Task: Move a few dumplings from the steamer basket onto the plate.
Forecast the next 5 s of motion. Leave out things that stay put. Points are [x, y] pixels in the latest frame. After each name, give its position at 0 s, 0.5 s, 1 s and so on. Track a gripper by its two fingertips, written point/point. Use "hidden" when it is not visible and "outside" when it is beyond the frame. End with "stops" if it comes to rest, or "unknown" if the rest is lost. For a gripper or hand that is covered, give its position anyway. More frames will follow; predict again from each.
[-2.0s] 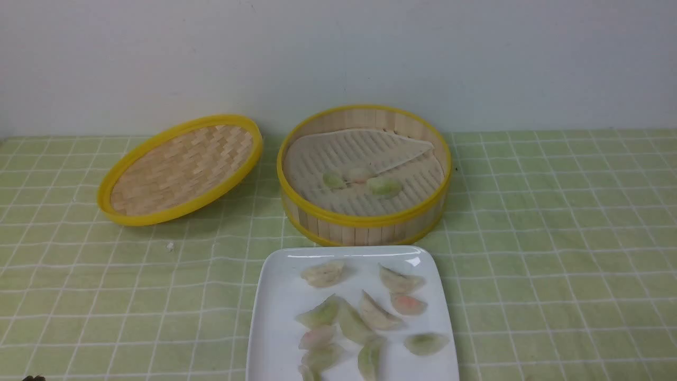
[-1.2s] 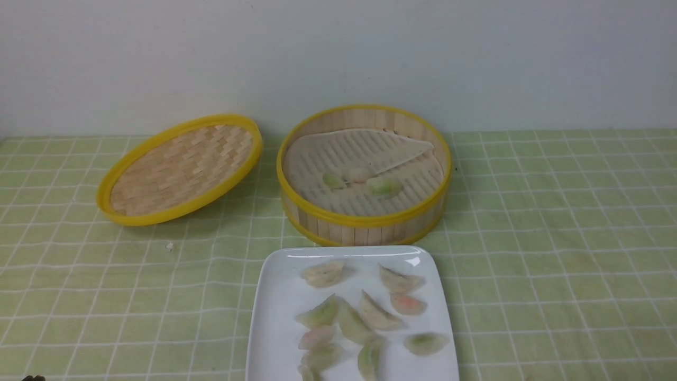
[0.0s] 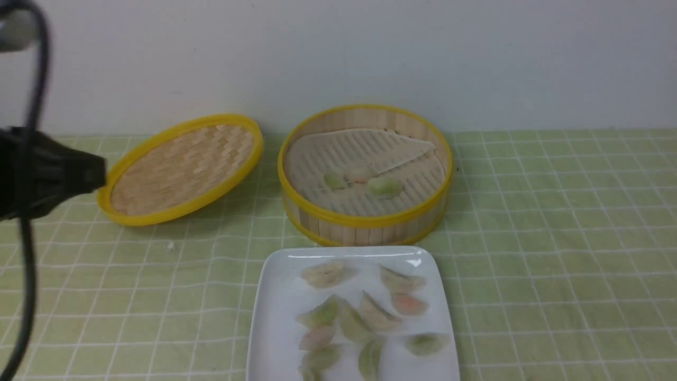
small green dumpling: [333, 180] [333, 180] hidden hidden hidden hidden hidden [357, 291] stops
large green dumpling: [384, 186] [384, 186] [384, 186] [384, 186] hidden hidden hidden [384, 186] [384, 186] hidden [421, 205]
robot's left gripper: [101, 174]/[101, 174] [270, 166]/[270, 166] [323, 161]/[335, 169] [323, 177]/[346, 192] [326, 136]/[342, 147] [312, 229]/[332, 237] [344, 270]/[366, 284] [344, 243]/[348, 245] [281, 243]/[281, 243] [251, 257]/[251, 257] [244, 256]/[244, 256]
robot's right gripper: outside outside [675, 291]/[675, 291] [667, 301]/[667, 301] [667, 301]/[667, 301] [667, 301]/[667, 301] [662, 295]/[662, 295] [544, 183]/[544, 183] [398, 169]/[417, 160] [376, 192]/[395, 180] [386, 147]/[406, 138]

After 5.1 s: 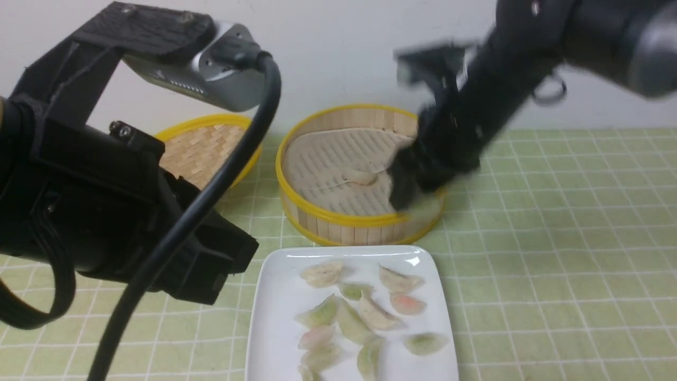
large green dumpling: [421, 205] [408, 368] stops
pink dumpling: [360, 176] [360, 176] [360, 176] [360, 176] hidden [395, 141] hidden hidden [390, 332] stops
robot's left gripper: [244, 255]/[244, 255] [243, 232]/[243, 232] [236, 247]/[236, 247] [226, 265]/[226, 265] [217, 271]/[217, 271] [215, 273]/[215, 273] [216, 271]/[216, 271] [222, 274]/[222, 274] [243, 228]/[243, 228] [232, 214]/[232, 214] [68, 271]/[68, 271]
robot's right gripper: [396, 199]/[417, 190] [392, 368]/[412, 353] [375, 241]/[414, 222] [344, 168]/[374, 152] [359, 173]/[370, 168] [391, 195]/[405, 189] [388, 337]/[407, 325] [393, 298]/[426, 277] outside outside outside

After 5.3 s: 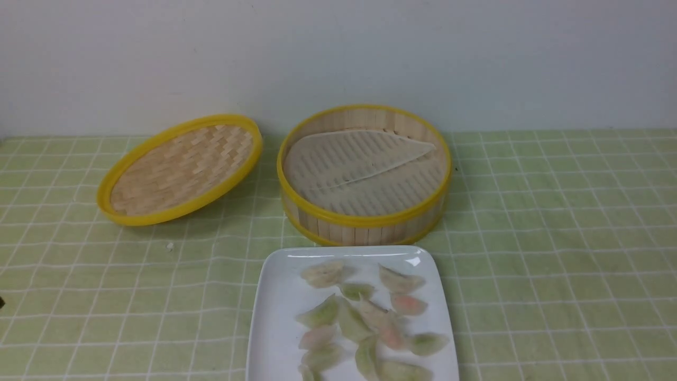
robot's left gripper: outside [29, 276]/[29, 276] [32, 364]/[32, 364] outside stops

